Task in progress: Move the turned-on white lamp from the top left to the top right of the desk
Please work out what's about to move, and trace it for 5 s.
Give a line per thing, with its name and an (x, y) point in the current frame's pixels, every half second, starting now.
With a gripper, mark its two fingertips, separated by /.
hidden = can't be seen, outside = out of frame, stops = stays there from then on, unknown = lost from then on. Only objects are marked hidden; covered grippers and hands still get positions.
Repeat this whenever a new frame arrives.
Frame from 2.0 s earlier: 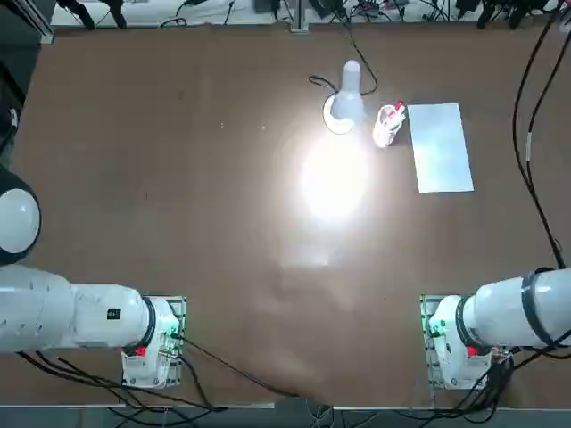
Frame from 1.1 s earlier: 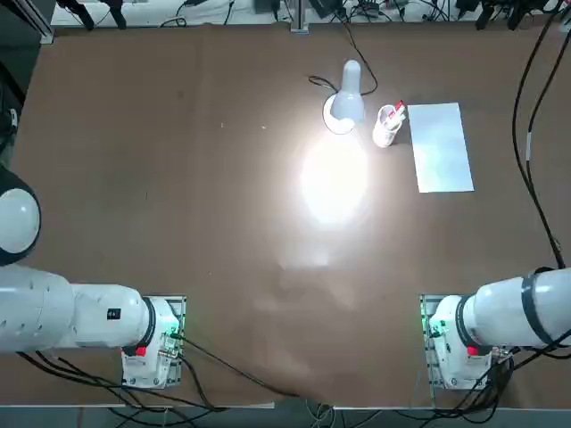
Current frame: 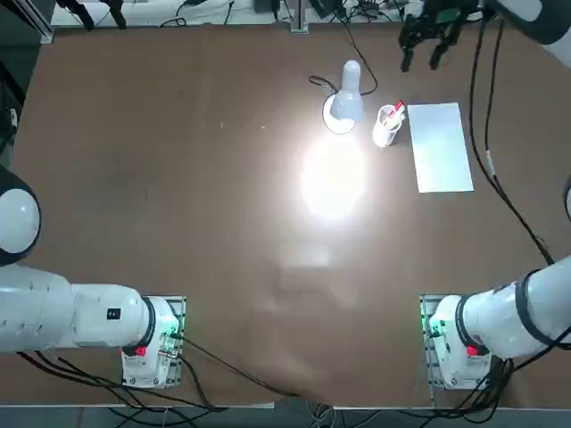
white desk lamp: (345, 102) (345, 102) (345, 102) (345, 102) (345, 102) (345, 102) (348, 98) (358, 85) (398, 44) (465, 31) (506, 48)
right gripper: (404, 70)/(434, 69) (352, 66)/(380, 70) (341, 68)/(368, 71) (342, 71)/(369, 74) (339, 77)/(366, 80) (340, 79)/(363, 81) (347, 73)/(364, 74) (363, 45)/(380, 48) (391, 5)/(408, 8) outside (523, 5)/(540, 10)

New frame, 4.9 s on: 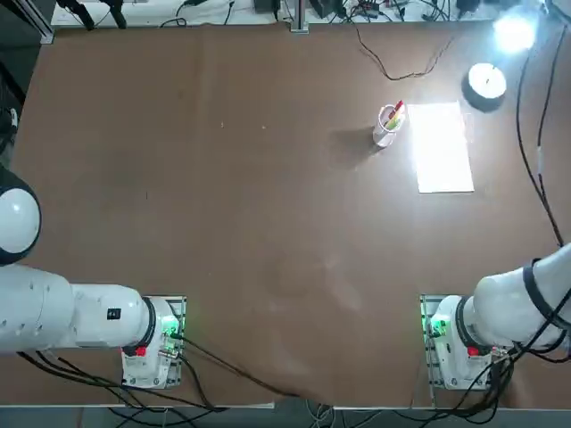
white desk lamp: (506, 47) (508, 52) (502, 46) (497, 52) (498, 63) (497, 68) (496, 67) (493, 67) (490, 69) stops
right gripper: (522, 4)/(539, 9) (526, 8)/(542, 13) (520, 9)/(537, 16) (517, 18)/(533, 25) (517, 27)/(533, 34) (516, 31)/(532, 38) (515, 31)/(531, 38) (511, 31)/(528, 38) (506, 32)/(523, 39) (503, 32)/(524, 40) (499, 31)/(524, 41)

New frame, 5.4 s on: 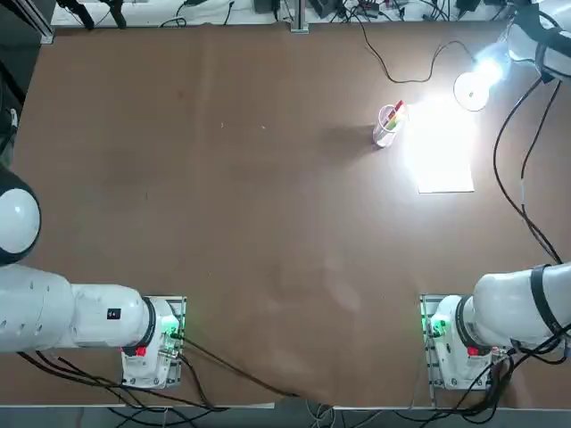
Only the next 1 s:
right gripper: (497, 31)/(525, 41) (512, 13)/(543, 23) (521, 21)/(554, 31)

